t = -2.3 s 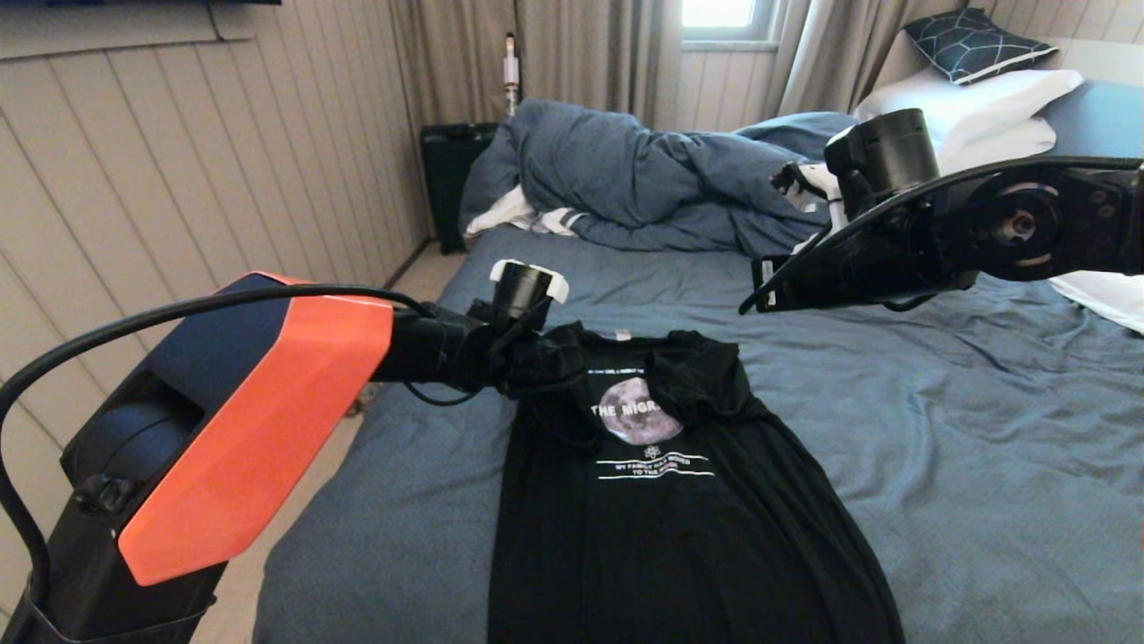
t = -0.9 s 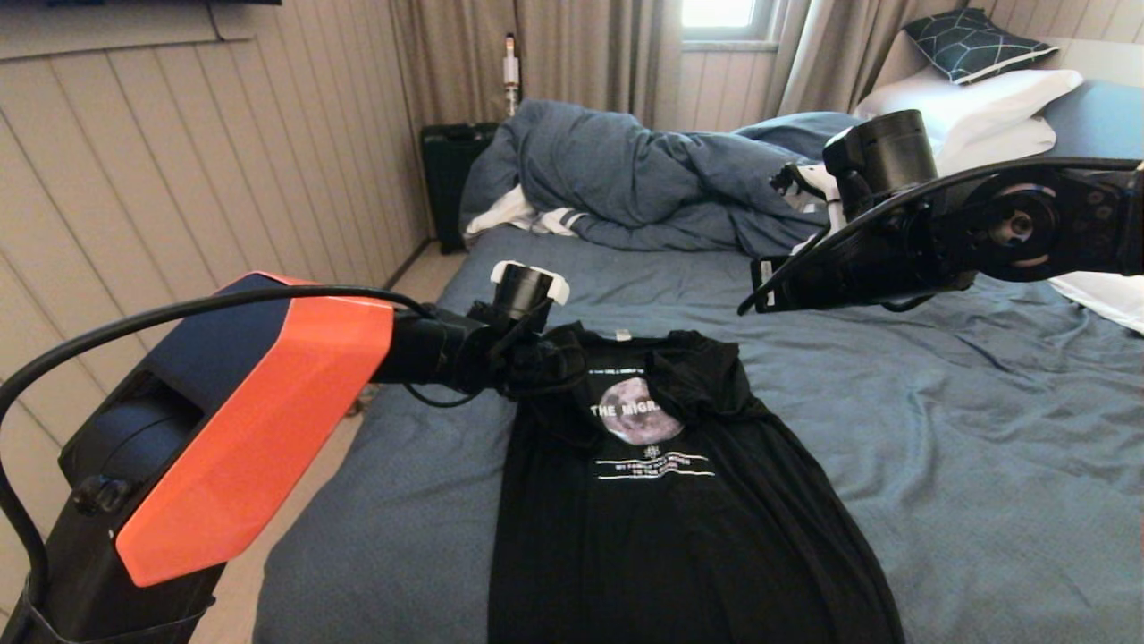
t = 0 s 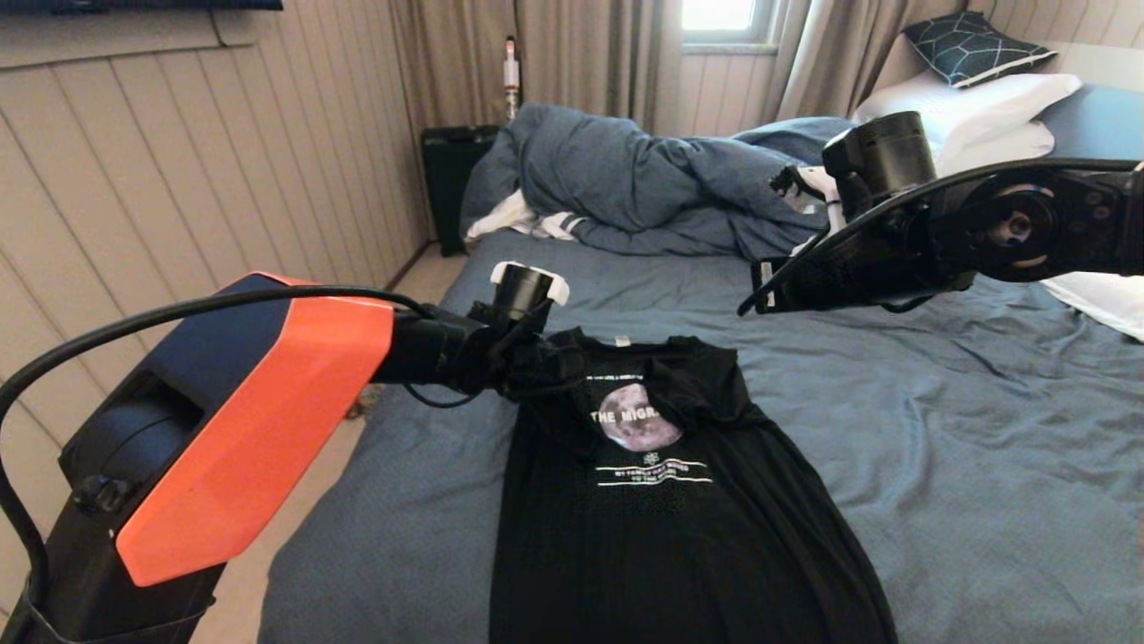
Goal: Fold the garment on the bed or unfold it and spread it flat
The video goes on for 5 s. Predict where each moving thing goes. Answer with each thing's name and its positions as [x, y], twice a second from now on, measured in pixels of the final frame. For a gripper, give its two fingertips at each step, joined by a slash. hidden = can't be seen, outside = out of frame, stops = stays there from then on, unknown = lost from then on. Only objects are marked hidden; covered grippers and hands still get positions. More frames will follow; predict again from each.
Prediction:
black printed T-shirt: [670, 512] [660, 530] [658, 531] [658, 531] [658, 531] [662, 519] [665, 508] stops
robot's left gripper: [564, 369]/[564, 369] [564, 370]/[565, 370] [563, 379]/[564, 379] [565, 382]/[566, 382] [572, 393]/[574, 393] [572, 388]/[573, 387] [570, 364]/[571, 364] [599, 333]/[599, 333] [622, 376]/[623, 376] [621, 377]/[636, 379] [601, 352]/[652, 356]

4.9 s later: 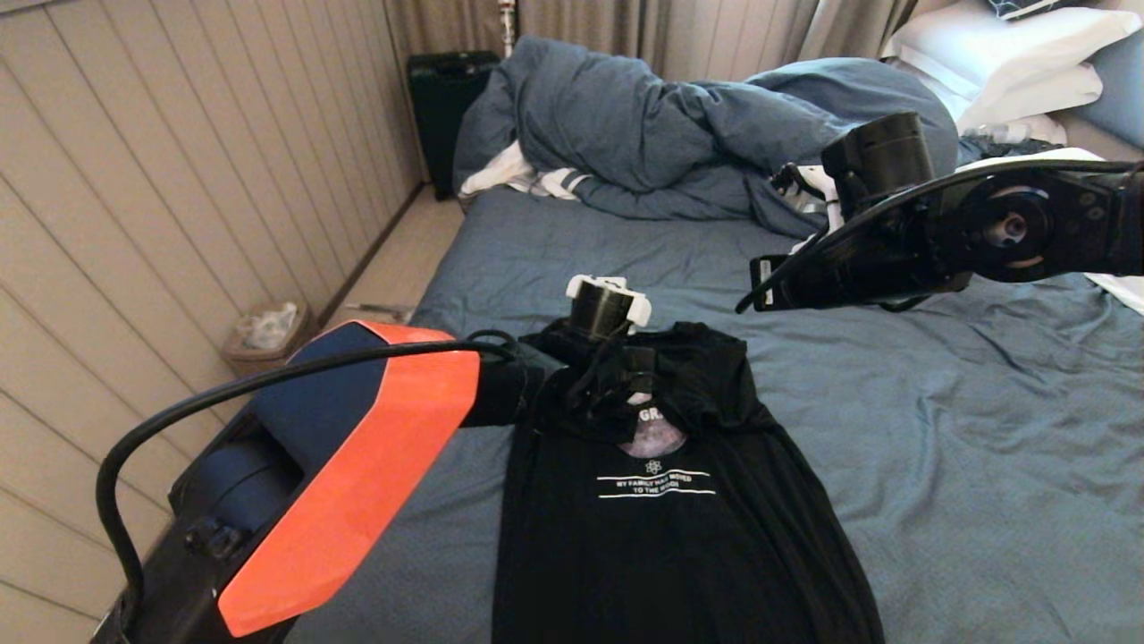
robot's left gripper: [602, 354]/[650, 358] [577, 351]/[640, 343] [520, 369]/[588, 336] [481, 389]/[528, 362] [465, 463]/[467, 463] [458, 523]/[459, 523] [474, 505]/[475, 505] [481, 485]/[482, 485] [490, 486]/[491, 486] [495, 514]/[496, 514] [476, 517]/[519, 517]
robot's right gripper: [754, 291]/[756, 291] [751, 293]/[753, 293] [744, 316]/[747, 316] [767, 375]/[769, 375] [821, 448]/[824, 448] [868, 510]/[871, 511] [854, 505]/[856, 506] [846, 496]/[848, 496] [849, 498]/[851, 499] [851, 505]/[853, 506] [851, 507]/[854, 508]

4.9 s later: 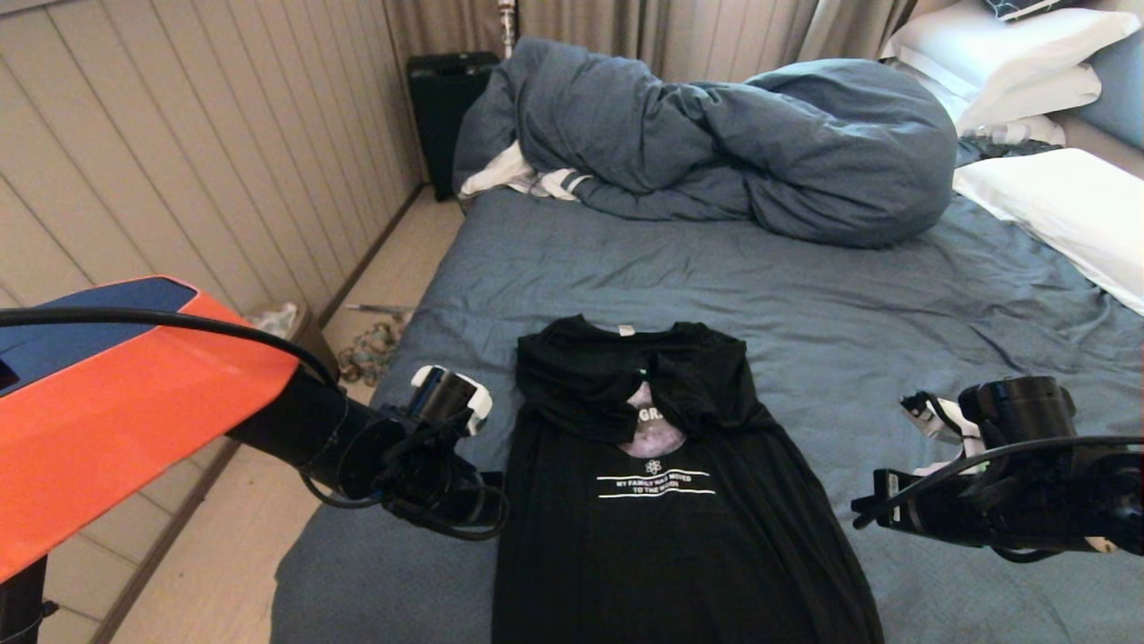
robot's left gripper: [478, 515]/[513, 514] [472, 528]/[531, 533] [468, 529]/[537, 542] [469, 530]/[541, 549] [501, 543]/[530, 551] [518, 541]/[519, 541] [517, 537]/[518, 537] [518, 533]/[519, 533] stops
robot's right gripper: [851, 507]/[854, 508] [852, 508]/[854, 508] [854, 506]/[856, 506] [857, 501]/[860, 501] [865, 495]/[868, 496] [869, 505]/[872, 506] [856, 554]/[895, 557] [837, 575]/[899, 578] [814, 583]/[882, 585] [804, 595]/[876, 595] [810, 587]/[855, 586]

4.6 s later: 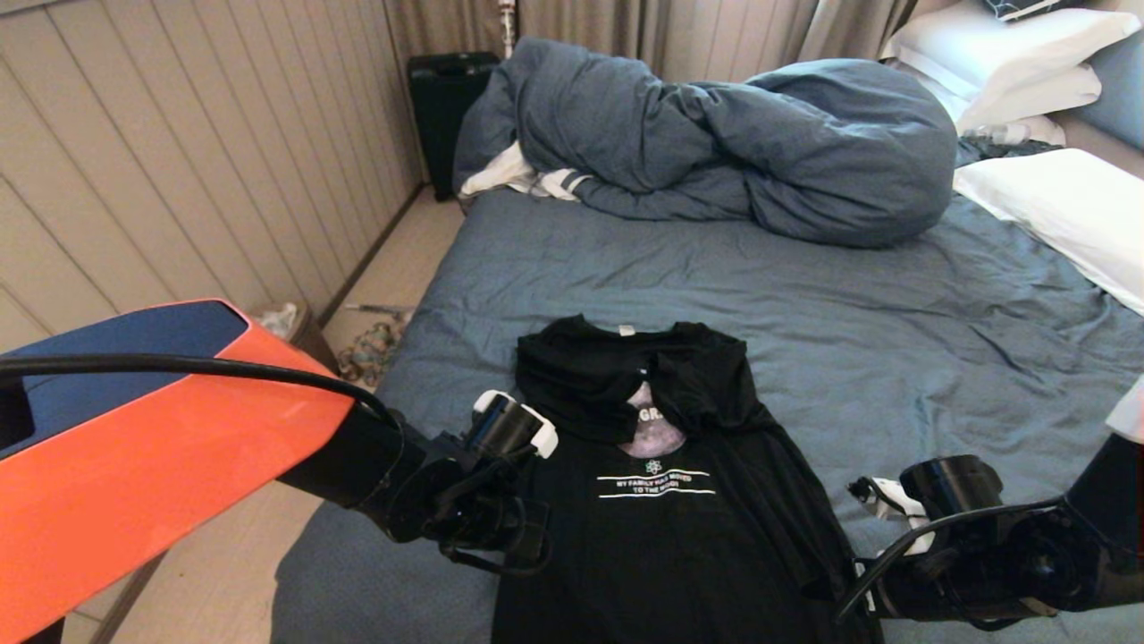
black printed T-shirt: [665, 506] [665, 506] [666, 510] [667, 518] [668, 530] [670, 538] [673, 532] [670, 525] [666, 517] stops
robot's left gripper: [518, 527]/[519, 527] [518, 527]/[519, 527] [521, 544]/[522, 544] [516, 558]/[517, 559] [503, 585]/[505, 585] [487, 606]/[489, 606] [502, 512]/[504, 512] [502, 447]/[503, 447] [498, 416]/[500, 416] [492, 417]/[493, 417] [487, 416]/[488, 416]
robot's right gripper: [801, 597]/[874, 597] [814, 587]/[851, 586] [838, 595]/[840, 595] [862, 614]/[865, 614] outside outside [870, 562]/[873, 562] [832, 470]/[834, 470] [799, 435]/[801, 435] [792, 427]/[794, 427] [792, 424]/[794, 424]

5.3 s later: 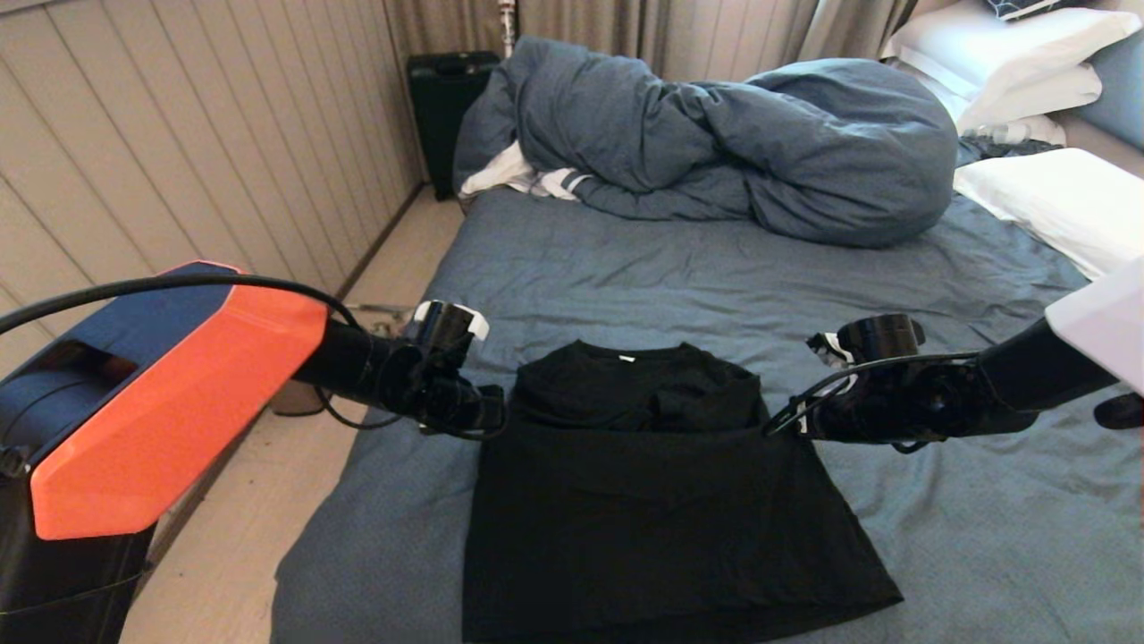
robot's left gripper: [478, 420]/[496, 418] [451, 409]/[500, 401] [453, 470]/[454, 470] [460, 493]/[461, 493] [472, 507]/[473, 507] [470, 537]/[471, 538] [445, 547]/[493, 556] [446, 567]/[513, 586] [451, 575]/[525, 600] [461, 583]/[526, 607] [491, 590]/[493, 590]
robot's right gripper: [784, 425]/[806, 426] [779, 419]/[832, 423] [834, 482]/[840, 482] [847, 522]/[849, 522] [852, 527]/[854, 527] [861, 531]/[863, 531] stops

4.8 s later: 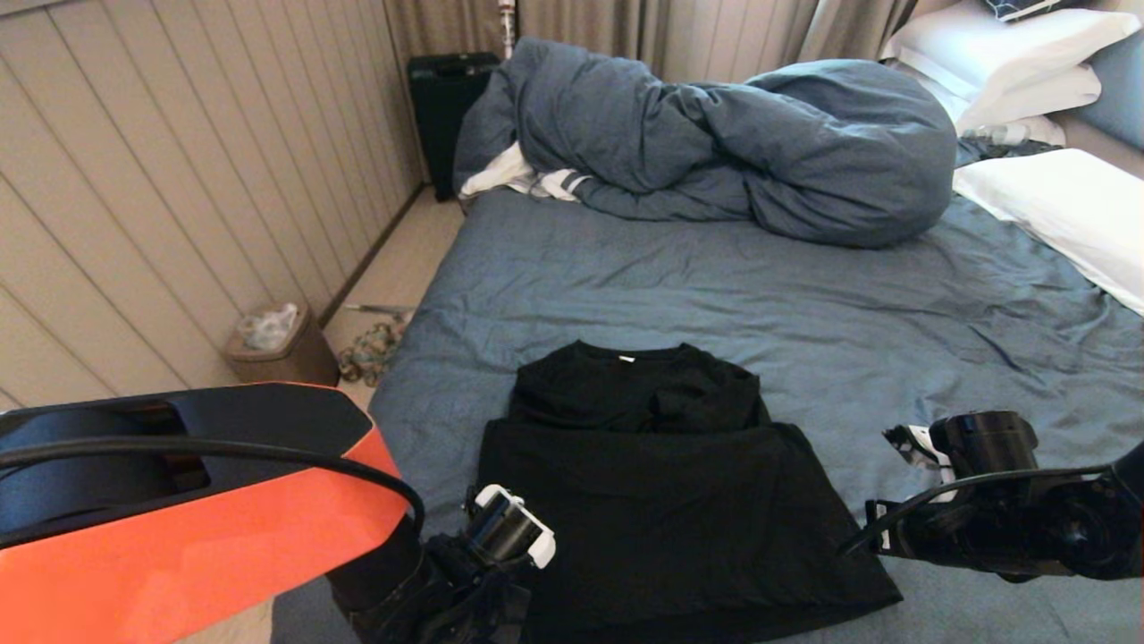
black printed T-shirt: [663, 510] [663, 508] [665, 506] [665, 506] [663, 505] [661, 500] [659, 466] [657, 440] [660, 442] [666, 457] [673, 472]
robot's left gripper: [472, 586]/[512, 600] [496, 581]/[497, 582] [504, 573]/[505, 573] [504, 573]/[505, 574] [504, 574]/[505, 574] [504, 573]/[505, 573] [498, 513]/[499, 513] [489, 425]/[490, 425] [489, 360]/[490, 360] [453, 390]/[454, 390] [447, 475]/[449, 475]
robot's right gripper: [863, 534]/[866, 534] [864, 536]/[867, 536] [860, 553]/[876, 555] [834, 564]/[891, 568] [831, 576]/[876, 579] [843, 562]/[846, 562] [861, 509]/[864, 509] [869, 445]/[871, 446] [868, 359]/[870, 360] [901, 399]/[904, 400] [948, 488]/[951, 489]

